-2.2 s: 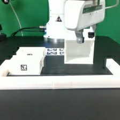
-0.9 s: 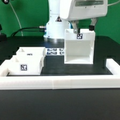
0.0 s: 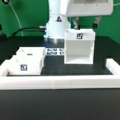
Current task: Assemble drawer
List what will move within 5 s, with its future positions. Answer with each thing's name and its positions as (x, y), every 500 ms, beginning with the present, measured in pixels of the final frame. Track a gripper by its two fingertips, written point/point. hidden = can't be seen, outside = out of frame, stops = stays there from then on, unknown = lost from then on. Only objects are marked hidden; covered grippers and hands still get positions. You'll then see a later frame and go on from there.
white drawer housing: (79, 46) (79, 46) (79, 46) (79, 46) (79, 46) (78, 46) (80, 50) (84, 56) (86, 56) (85, 56) (86, 55)
gripper: (80, 29)/(95, 28) (84, 32)/(100, 32) (84, 34)/(100, 33) (85, 36)/(99, 35) (91, 36)/(93, 35) (92, 36)/(92, 35) (95, 39)/(96, 39) (100, 44)/(102, 44) (101, 44)/(102, 44) (106, 44)/(107, 44) (102, 42)/(104, 41)

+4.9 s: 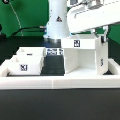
white drawer housing: (85, 55) (91, 54) (96, 54) (99, 54) (102, 56) (101, 57) (99, 58) stops
gripper: (102, 42)/(103, 42) (103, 41)/(104, 40) (102, 39)/(103, 39) (105, 40)/(105, 40) (109, 41)/(109, 41) (108, 43)/(111, 40) (106, 45)/(113, 39) (97, 35)/(109, 28) (90, 32)/(105, 24) (70, 30)/(93, 25) (65, 29)/(87, 25)

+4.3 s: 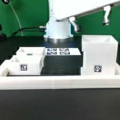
gripper: (81, 31)/(103, 25) (66, 29)/(88, 25) (55, 33)/(76, 30) (36, 40)/(56, 37) (37, 40)/(56, 37) (34, 50)/(54, 48) (34, 52)/(53, 50) (29, 60)/(47, 59) (31, 66)/(49, 65) (33, 66)/(47, 66) (39, 66)/(41, 66)

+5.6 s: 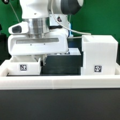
white drawer with knob: (25, 65) (29, 60) (34, 59) (37, 60) (46, 61) (52, 62) (60, 64) (61, 64) (65, 65) (67, 66) (69, 67)
gripper: (40, 66)/(41, 66) (46, 56)/(48, 56) (45, 58)/(46, 58) (45, 58)/(46, 58) (50, 58)/(50, 58) (48, 58)/(49, 58) (58, 60)/(58, 60) (59, 61)/(59, 61) (65, 62)/(65, 61) (66, 62)/(66, 62) (67, 63)/(67, 62)

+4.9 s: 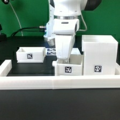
white drawer housing: (99, 58) (99, 58) (98, 57) (98, 57) (98, 58) (98, 58) (98, 58) (98, 58) (98, 58) (100, 58) (102, 58)
white drawer with knob: (69, 67) (70, 67) (75, 67) (74, 68) (74, 68) (74, 68) (74, 68) (74, 68) (74, 68) (78, 69) (81, 69)
gripper: (67, 63)/(67, 62) (68, 64)/(68, 63) (72, 64)/(72, 63) (72, 64)/(73, 64) (71, 65)/(72, 62) (71, 59)/(74, 53) (55, 53)/(59, 48) (41, 60)/(45, 54) (51, 67)/(53, 59) (63, 68)/(66, 61) (64, 68)/(68, 60)

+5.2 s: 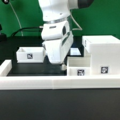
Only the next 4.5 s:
white drawer with knob: (81, 69) (81, 70) (81, 70) (81, 70) (82, 70) (82, 70) (82, 70) (82, 70) (82, 70) (85, 71)
gripper: (62, 68)/(66, 60) (60, 68)/(60, 59) (57, 69)/(56, 60) (59, 69)/(57, 61) (59, 69)/(59, 60) (60, 70)/(61, 61) (61, 70)/(64, 61) (53, 70)/(56, 61) (53, 71)/(54, 62) (62, 71)/(63, 62)

